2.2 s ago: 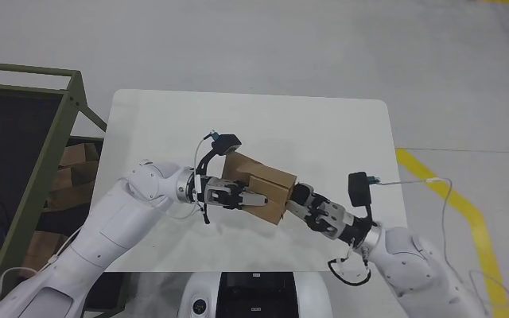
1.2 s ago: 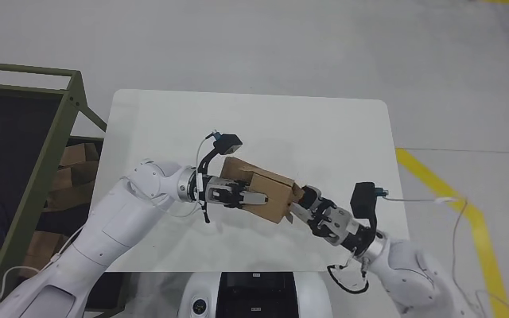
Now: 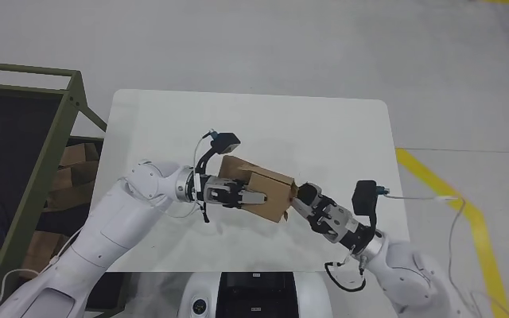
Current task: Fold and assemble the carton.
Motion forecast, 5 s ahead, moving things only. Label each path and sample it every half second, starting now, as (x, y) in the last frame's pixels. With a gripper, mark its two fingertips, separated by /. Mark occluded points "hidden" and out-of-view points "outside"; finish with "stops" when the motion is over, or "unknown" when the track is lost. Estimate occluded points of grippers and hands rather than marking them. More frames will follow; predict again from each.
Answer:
brown cardboard carton: (258, 188) (258, 188) (258, 188) (257, 189) (256, 190) (257, 191) (259, 191) (257, 189) (255, 186) (252, 182) (234, 178)
robot's left gripper: (267, 199)/(267, 199) (266, 199)/(266, 199) (267, 199)/(266, 199) (267, 199)/(266, 199) (269, 201)/(268, 201) (271, 202)/(271, 202) (270, 201)/(270, 201) (267, 200)/(267, 200) (272, 203)/(272, 203) (272, 196)/(273, 197) (245, 200)/(245, 200)
robot's right gripper: (289, 200)/(296, 189) (299, 202)/(303, 192) (293, 210)/(296, 200) (288, 202)/(290, 197) (280, 203)/(282, 199) (274, 203)/(274, 203) (277, 202)/(277, 201) (309, 200)/(309, 198) (322, 218)/(330, 186) (325, 226)/(334, 184) (325, 226)/(334, 184)

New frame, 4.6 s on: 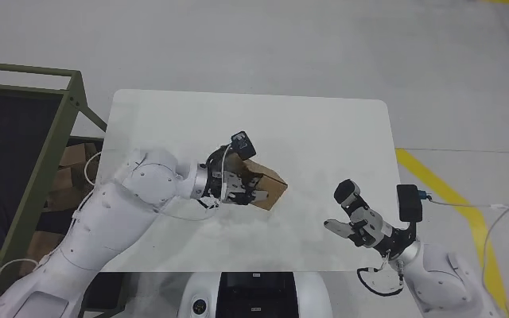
brown cardboard carton: (251, 181) (233, 178) (230, 179) (227, 177) (230, 177) (234, 178) (236, 179) stops
robot's left gripper: (268, 195)/(268, 195) (242, 201)/(242, 201) (240, 200)/(240, 200) (232, 195)/(232, 195) (235, 196)/(234, 196) (234, 196)/(234, 196) (237, 188)/(234, 204) (239, 172)/(236, 209) (218, 156)/(225, 212) (189, 168)/(197, 220) (185, 166)/(198, 209)
robot's right gripper: (325, 226)/(334, 184) (325, 226)/(334, 184) (325, 226)/(334, 184) (325, 226)/(334, 184) (325, 226)/(334, 184) (325, 226)/(334, 184) (325, 226)/(334, 184) (325, 226)/(334, 184) (303, 225)/(324, 186) (271, 224)/(305, 187) (266, 215)/(306, 182)

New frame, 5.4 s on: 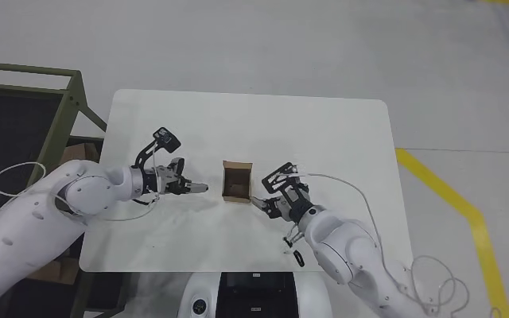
robot's left gripper: (182, 166)/(208, 190) (183, 167)/(212, 190) (188, 166)/(220, 184) (194, 164)/(227, 183) (197, 166)/(230, 185) (199, 167)/(233, 186) (200, 167)/(233, 187) (198, 164)/(233, 184) (190, 159)/(225, 177) (177, 145)/(211, 157) (188, 143)/(225, 158)
robot's right gripper: (249, 201)/(291, 171) (253, 191)/(298, 170) (255, 181)/(301, 168) (248, 184)/(293, 169) (242, 187)/(286, 170) stops

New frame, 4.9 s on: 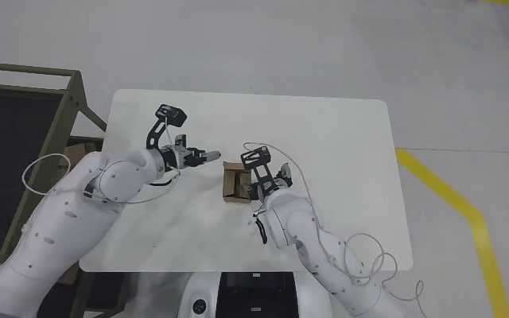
brown cardboard carton: (237, 182) (237, 185) (236, 190) (235, 195) (234, 197) (234, 196) (234, 200) stops
robot's left gripper: (185, 143)/(221, 156) (196, 144)/(230, 165) (199, 147)/(233, 170) (202, 150)/(235, 180) (200, 151)/(235, 179) (198, 150)/(230, 182) (200, 154)/(231, 189) (202, 155)/(232, 189) (203, 154)/(233, 188) (204, 157)/(233, 194) (210, 160)/(238, 199)
robot's right gripper: (241, 187)/(285, 170) (241, 187)/(285, 170) (254, 193)/(300, 176) (254, 196)/(300, 178) (252, 199)/(298, 179) (252, 197)/(299, 179) (245, 196)/(292, 176) (235, 190)/(283, 174) (239, 193)/(286, 174) (243, 194)/(290, 176) (249, 199)/(295, 179)

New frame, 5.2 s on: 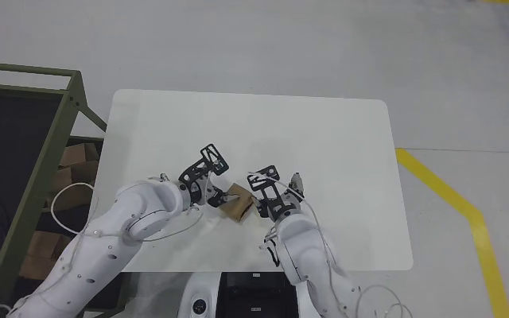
robot's right gripper: (250, 200)/(296, 179) (253, 201)/(298, 180) (255, 206)/(298, 182) (248, 209)/(289, 182) (247, 209)/(288, 183) (246, 211)/(287, 184) (244, 210)/(285, 183) (243, 209)/(284, 182) (241, 208)/(282, 181) (242, 206)/(284, 180) (245, 209)/(287, 182)

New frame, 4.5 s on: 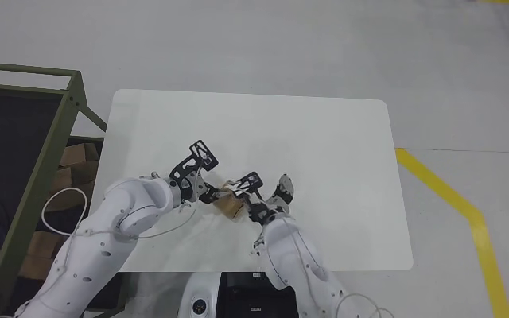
robot's right gripper: (243, 205)/(285, 180) (244, 209)/(286, 181) (241, 207)/(283, 180) (245, 208)/(288, 181) (240, 210)/(281, 182) stops

